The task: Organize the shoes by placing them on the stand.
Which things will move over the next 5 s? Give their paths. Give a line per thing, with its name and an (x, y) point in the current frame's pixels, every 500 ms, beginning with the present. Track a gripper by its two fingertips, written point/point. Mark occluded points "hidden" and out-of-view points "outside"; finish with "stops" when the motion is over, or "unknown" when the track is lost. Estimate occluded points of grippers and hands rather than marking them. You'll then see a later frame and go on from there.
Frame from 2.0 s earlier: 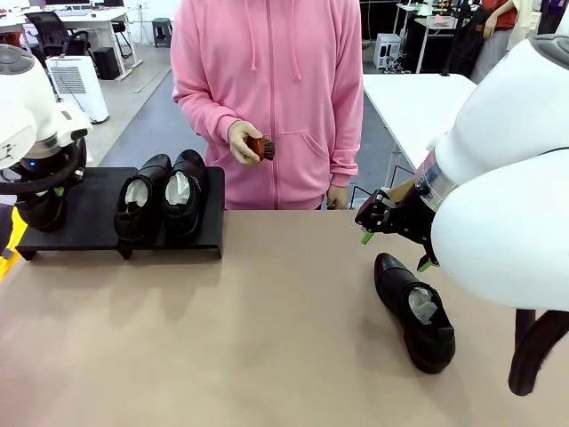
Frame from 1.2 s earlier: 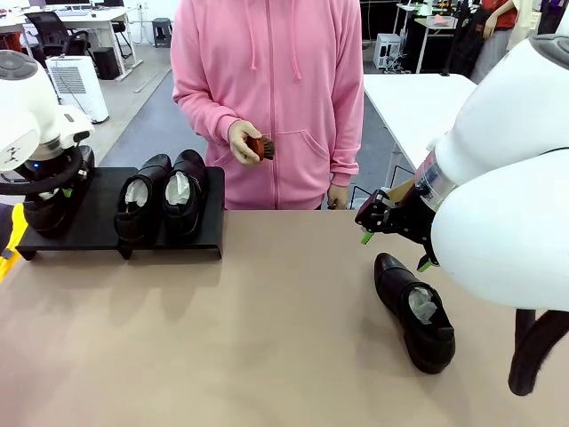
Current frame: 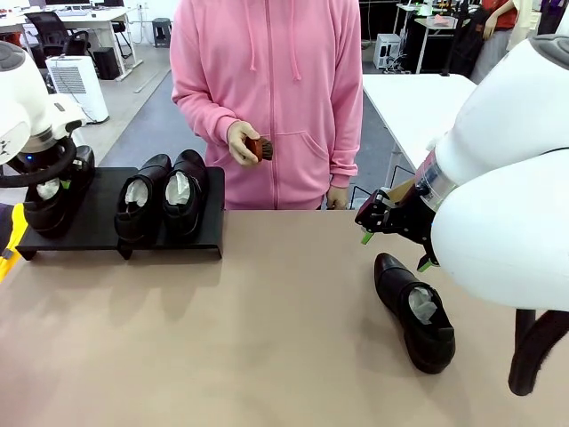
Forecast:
black leather shoe: (415, 312) (415, 312) (415, 312) (415, 312) (415, 312) (415, 312) (415, 312) (415, 312) (416, 310) (401, 300) (323, 297)
robot's left gripper: (66, 185)/(45, 182) (63, 159)/(41, 155) (73, 176)/(50, 171) (83, 243)/(64, 237) (87, 245)/(68, 240) stops
robot's right gripper: (417, 267)/(367, 239) (417, 267)/(367, 239) (417, 267)/(367, 239) (422, 268)/(370, 245) (440, 291)/(391, 286) (431, 314)/(382, 313) (419, 327)/(372, 328) (410, 321)/(382, 323) (408, 323)/(403, 323) (395, 297)/(393, 297) (308, 302)/(306, 302)

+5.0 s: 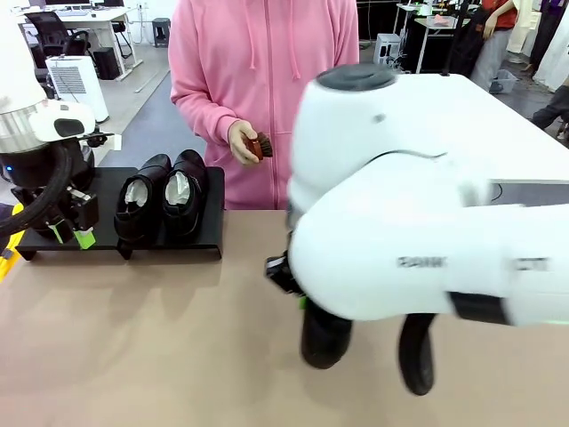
black leather shoe: (323, 297) (282, 315) (276, 323) (275, 326) (274, 330) stops
robot's left gripper: (87, 245)/(69, 240) (87, 245)/(69, 240) (87, 245)/(69, 240) (87, 245)/(69, 240) (87, 245)/(69, 240) (87, 245)/(69, 240) (89, 244)/(71, 238) (146, 271)/(123, 266) (210, 321)/(186, 317) (250, 321)/(226, 318) (264, 323)/(241, 321)
robot's right gripper: (308, 302)/(306, 302) (264, 321)/(262, 321) (262, 329)/(257, 329) (272, 325)/(243, 321) (282, 317)/(232, 306) (283, 320)/(233, 310) (285, 319)/(234, 308) (359, 271)/(311, 246) (412, 274)/(366, 243) (398, 270)/(352, 240) (398, 270)/(352, 240)

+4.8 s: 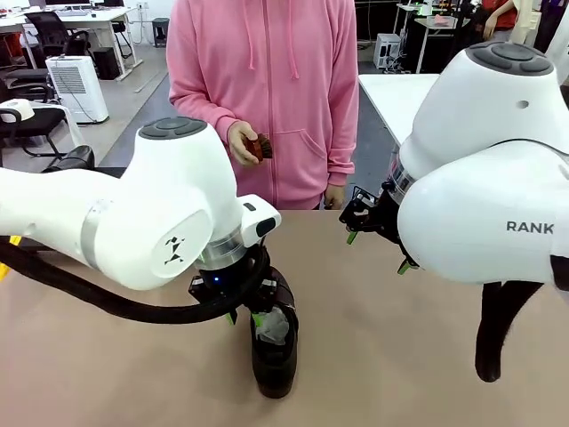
black leather shoe: (274, 332) (274, 332) (274, 332) (273, 332) (269, 334) (225, 282) (156, 194) (90, 155) (83, 161) (89, 176) (94, 187)
robot's left gripper: (259, 322)/(236, 320) (265, 327)/(242, 326) (265, 345)/(242, 343) (255, 346)/(252, 345) (255, 346)/(253, 346) (196, 293)/(194, 293) (115, 198)/(114, 197) (49, 161)/(47, 160) (59, 174)/(57, 173) (60, 190)/(58, 190) (71, 201)/(70, 201)

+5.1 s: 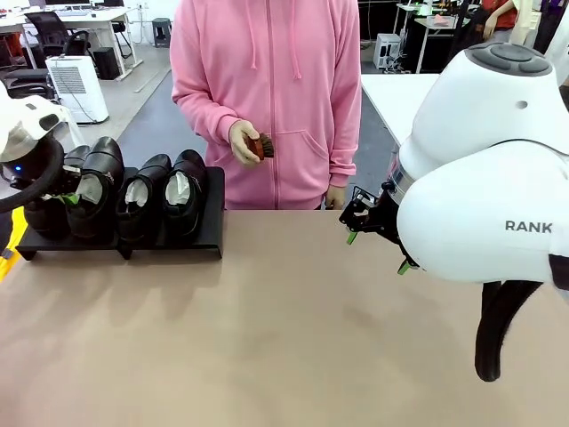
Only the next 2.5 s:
robot's left gripper: (73, 201)/(71, 201) (77, 204)/(76, 205) (83, 203)/(70, 205) (86, 187)/(66, 189) (79, 181)/(57, 183) (83, 184)/(62, 185)

